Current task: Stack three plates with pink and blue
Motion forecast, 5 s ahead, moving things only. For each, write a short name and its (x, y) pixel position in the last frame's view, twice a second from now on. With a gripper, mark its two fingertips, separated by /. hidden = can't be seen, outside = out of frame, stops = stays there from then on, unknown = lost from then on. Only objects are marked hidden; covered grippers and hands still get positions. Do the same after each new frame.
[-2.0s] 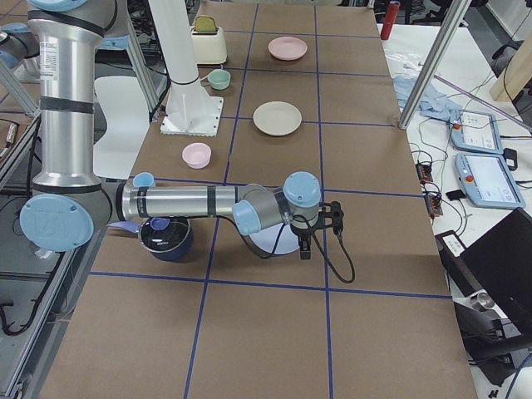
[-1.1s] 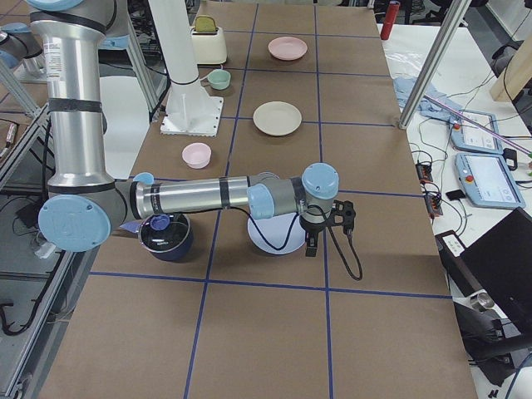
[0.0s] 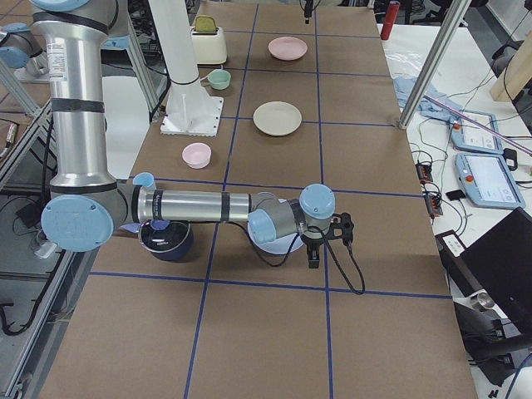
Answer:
pink plate: (288, 48) (288, 48) (287, 49) (287, 50) (287, 52) (285, 64) (282, 79) (279, 95) (277, 115) stops
robot's left gripper: (306, 21)/(304, 27) (298, 33)/(295, 39) (294, 38)/(290, 43) (293, 40)/(290, 44) (291, 43)/(291, 43) (294, 43)/(294, 43) (285, 67)/(285, 67) (281, 86)/(281, 86) (278, 93)/(277, 94) (289, 79)/(288, 81) (293, 74)/(293, 76)
robot's right gripper: (310, 236)/(312, 262) (309, 234)/(311, 261) (308, 234)/(310, 260) (308, 234)/(310, 260) (309, 232)/(312, 258) (310, 231)/(312, 256) (309, 229)/(311, 255) (309, 228)/(312, 254) (309, 228)/(312, 253) (302, 231)/(304, 256) (292, 243)/(295, 267)

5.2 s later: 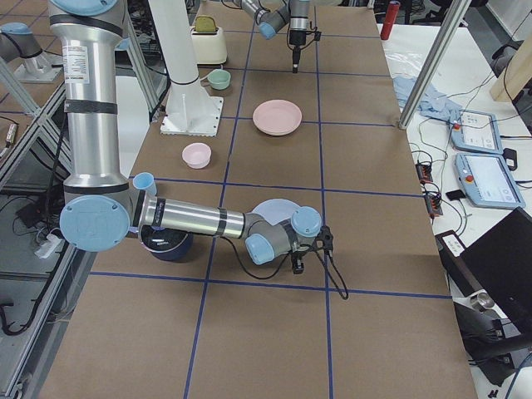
blue plate: (277, 226) (285, 222) (289, 212) (290, 177) (291, 136) (286, 121) (280, 113) (276, 108) (277, 112) stops
robot's left gripper: (293, 73)/(293, 75) (293, 72)/(292, 74) (292, 71)/(292, 73) (294, 66)/(294, 67) (302, 58)/(302, 59) (303, 57)/(304, 57) (303, 56)/(304, 57) (303, 56)/(304, 57) (303, 55)/(303, 56) (310, 37)/(307, 40) (321, 6)/(314, 12)
robot's right gripper: (291, 245)/(294, 268) (292, 249)/(293, 254) (294, 239)/(294, 240) (297, 200)/(297, 201) (290, 155)/(290, 156) (277, 132)/(277, 133) (272, 126)/(272, 127) (271, 124)/(270, 129) (279, 125)/(275, 143) (292, 161)/(290, 181) (306, 204)/(309, 227)

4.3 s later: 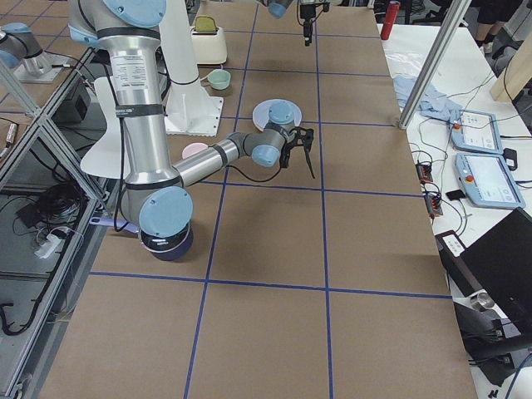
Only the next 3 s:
robot's left gripper: (308, 45)/(305, 48) (318, 15)/(312, 21) outside/(314, 5) stops
robot's right gripper: (289, 147)/(285, 166) (302, 189)/(303, 211) (310, 226)/(314, 251) (311, 233)/(314, 259) stops

